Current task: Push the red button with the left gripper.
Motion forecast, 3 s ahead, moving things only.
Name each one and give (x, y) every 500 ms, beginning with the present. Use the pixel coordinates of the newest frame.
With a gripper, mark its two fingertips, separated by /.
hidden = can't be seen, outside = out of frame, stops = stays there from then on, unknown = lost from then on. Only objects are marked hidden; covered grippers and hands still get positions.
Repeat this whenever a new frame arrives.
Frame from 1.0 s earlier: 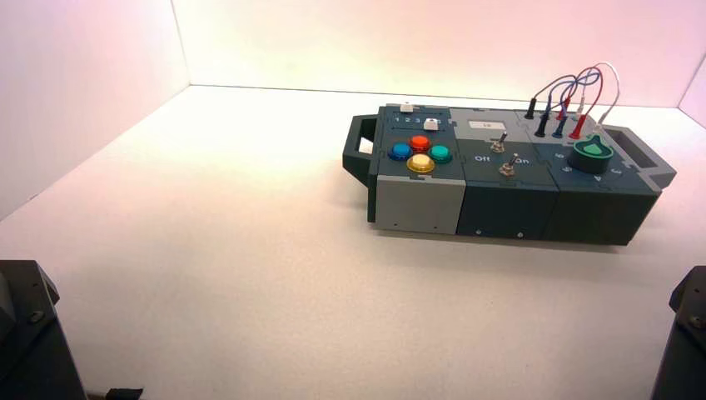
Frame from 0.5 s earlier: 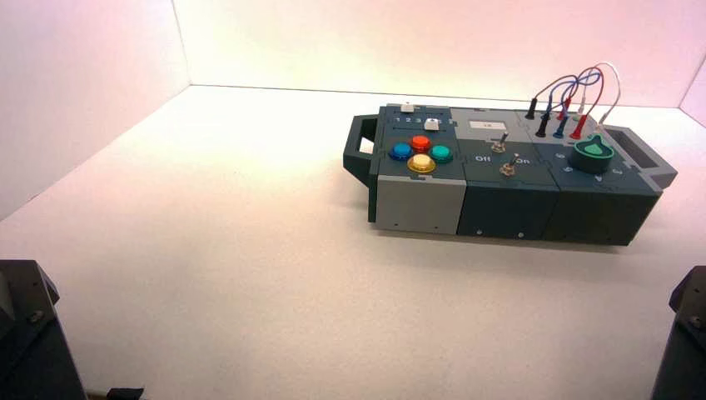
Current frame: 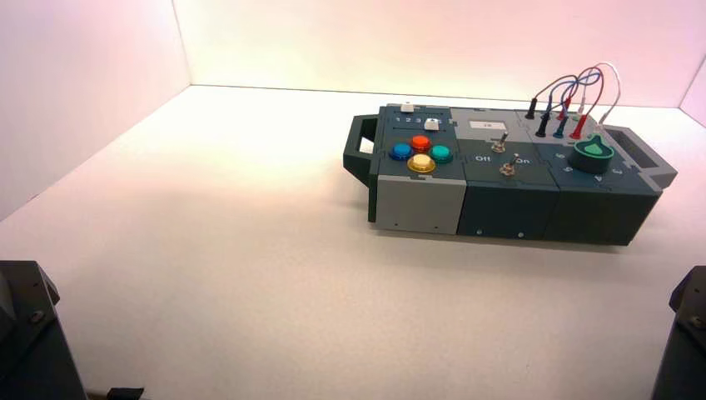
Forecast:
left gripper: outside (349, 33)/(353, 31) (385, 59)/(389, 57) (402, 92)/(406, 91) (418, 124)/(422, 124) (422, 135)/(426, 135) (420, 140)/(425, 140)

